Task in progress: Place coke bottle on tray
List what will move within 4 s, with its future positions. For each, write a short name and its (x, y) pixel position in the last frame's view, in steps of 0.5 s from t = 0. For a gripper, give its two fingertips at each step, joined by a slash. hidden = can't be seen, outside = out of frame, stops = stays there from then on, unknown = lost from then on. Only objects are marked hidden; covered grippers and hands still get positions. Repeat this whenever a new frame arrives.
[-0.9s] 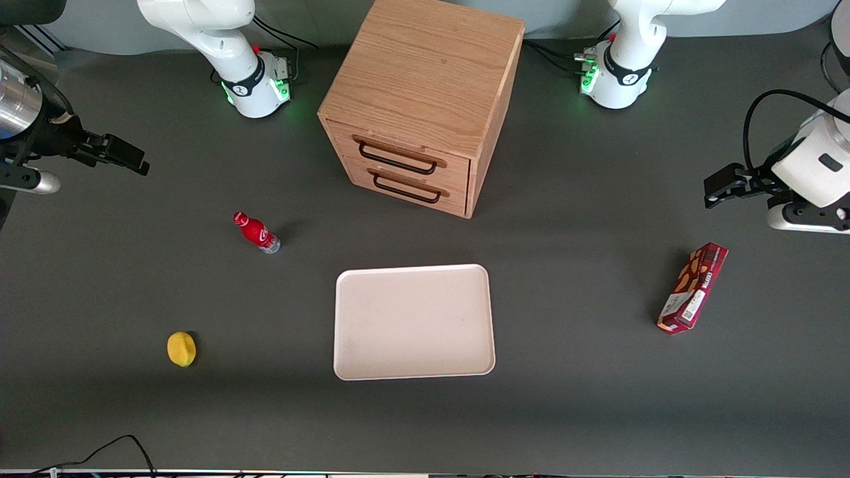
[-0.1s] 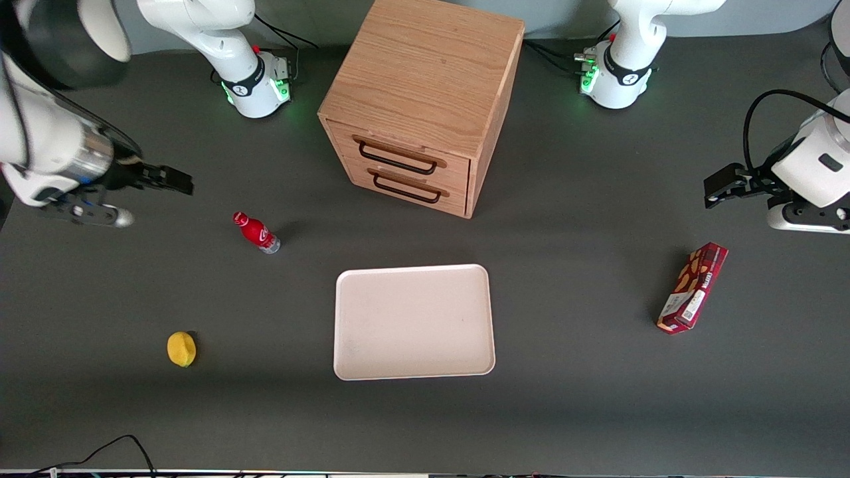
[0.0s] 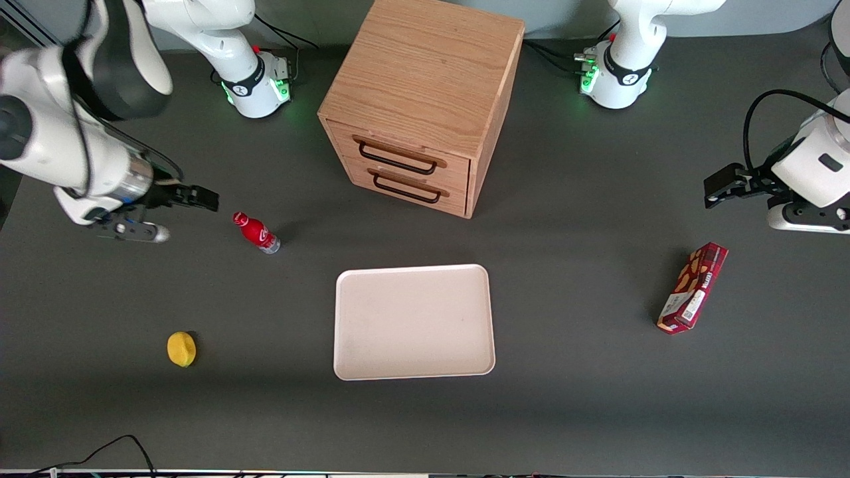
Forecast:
red coke bottle: (258, 234) (258, 234) (255, 232) (246, 227) (265, 255) (297, 294) (348, 347) stops
left gripper: (218, 198)/(216, 208) (251, 212)/(248, 224) (247, 211)/(244, 223) (237, 205)/(234, 218) (248, 238)/(245, 251) (279, 281)/(275, 294) (338, 337)/(333, 349) (282, 283)/(277, 295) (242, 244)/(236, 256)

